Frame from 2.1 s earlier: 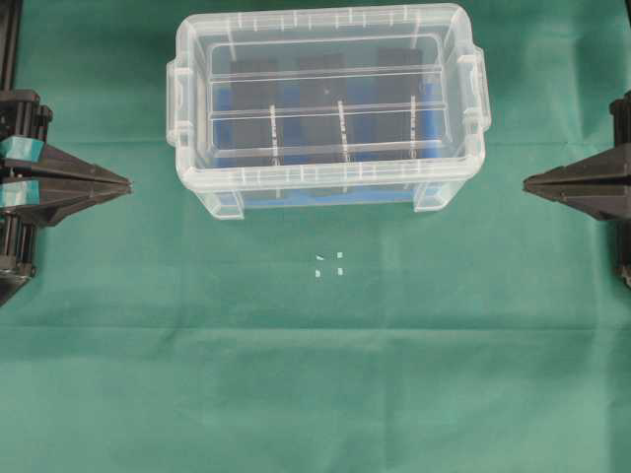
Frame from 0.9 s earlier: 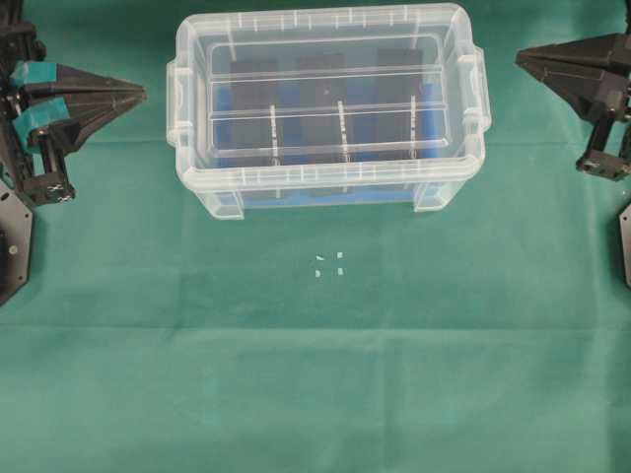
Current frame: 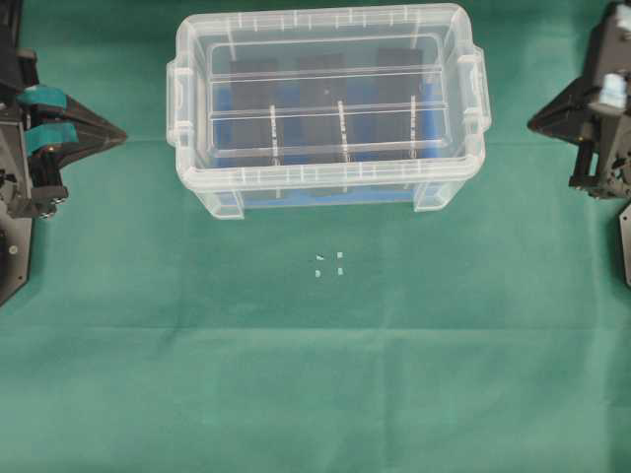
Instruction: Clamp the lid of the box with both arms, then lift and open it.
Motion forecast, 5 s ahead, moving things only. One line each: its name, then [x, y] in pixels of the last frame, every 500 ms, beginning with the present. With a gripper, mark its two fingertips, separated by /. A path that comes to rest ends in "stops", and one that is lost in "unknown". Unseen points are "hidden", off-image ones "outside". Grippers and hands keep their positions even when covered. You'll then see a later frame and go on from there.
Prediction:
robot's left gripper: [120, 136]/[120, 137] [90, 160]/[91, 161] [94, 162]/[94, 163] [96, 166]/[96, 167] [100, 165]/[100, 166] [127, 146]/[127, 147] [147, 137]/[147, 138] [178, 133]/[178, 134] stops
robot's right gripper: [538, 122]/[539, 120] [551, 138]/[552, 136] [551, 135]/[552, 132] [550, 127]/[550, 125] [545, 126]/[545, 123] [523, 114]/[524, 112] [511, 106]/[511, 103] [483, 98]/[484, 95] [480, 97]/[481, 94] [480, 97]/[480, 94] [474, 91]/[475, 88]

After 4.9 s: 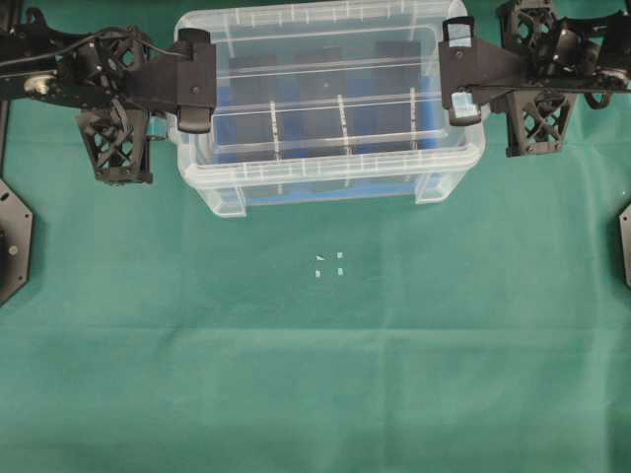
clear plastic lid: [327, 90] [326, 82] [325, 71] [325, 77] [327, 103] [327, 152] [326, 201] [324, 235] [322, 256] [320, 277] [320, 291]
robot's left gripper: [178, 130]/[178, 131] [173, 122]/[173, 123] [169, 117]/[169, 118] [165, 121]/[165, 122] [163, 143]/[163, 144] [158, 190]/[158, 191] [156, 233]/[156, 234] [150, 273]/[150, 274] [146, 300]/[146, 301] [146, 303]/[146, 304] [157, 322]/[157, 323]
robot's right gripper: [474, 92]/[474, 89] [478, 84]/[478, 82] [484, 70]/[484, 67] [485, 79]/[485, 76] [487, 112]/[488, 109] [484, 159]/[484, 156] [490, 211]/[490, 208] [492, 261]/[492, 258] [485, 286]/[485, 283] [486, 292]/[486, 289] [481, 304]/[481, 301]

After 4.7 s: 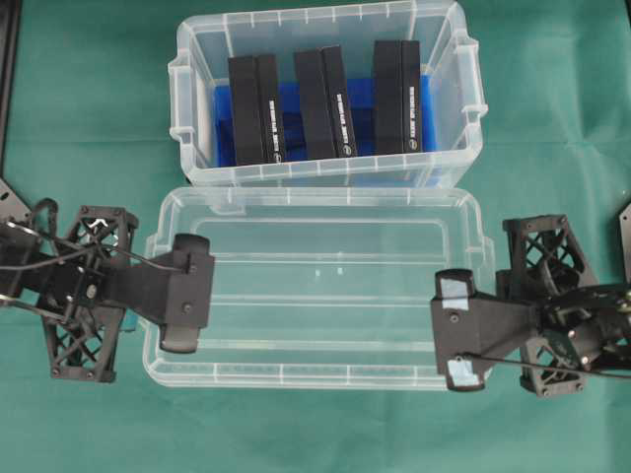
clear plastic lid: [319, 286] [320, 296] [321, 307] [321, 312] [322, 319] stops
robot's left gripper: [149, 307]/[149, 308] [162, 324]/[162, 325] [174, 327]/[173, 328] [177, 328]/[177, 329] [166, 337]/[166, 338] [131, 331]/[131, 332] [134, 347]/[134, 348] [144, 389]/[144, 390] [175, 412]/[174, 413] [204, 294]/[204, 295] [183, 164]/[183, 166]
robot's right gripper: [484, 295]/[484, 292] [475, 311]/[475, 308] [467, 318]/[467, 315] [462, 322]/[462, 319] [476, 324]/[476, 321] [510, 310]/[511, 308] [503, 327]/[503, 324] [496, 357]/[496, 354] [470, 355]/[470, 351] [486, 201]/[487, 197] [537, 65]/[539, 61]

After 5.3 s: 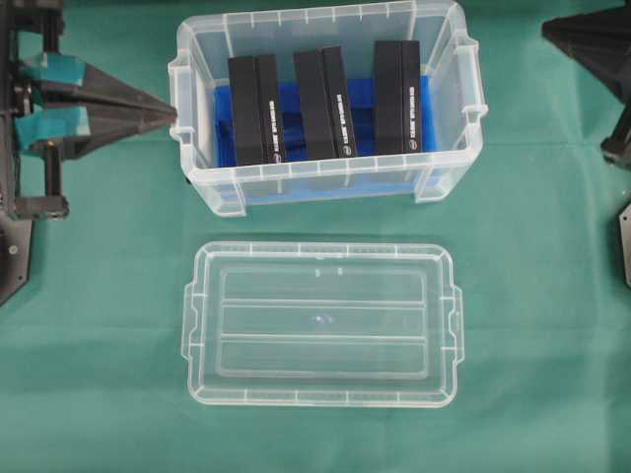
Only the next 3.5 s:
robot's left gripper: [164, 115]/[164, 117] [148, 106]/[148, 108] [148, 107]/[148, 108] [148, 106]/[148, 108] [148, 106]/[148, 108] [148, 109]/[148, 111] [150, 119]/[150, 121] [152, 121]/[152, 123]
robot's right gripper: [560, 26]/[562, 22] [552, 41]/[553, 38] [551, 41]/[553, 37] [551, 41]/[552, 38] [549, 44]/[550, 41] [537, 62]/[538, 59] [529, 70]/[531, 67] [527, 73]/[528, 70]

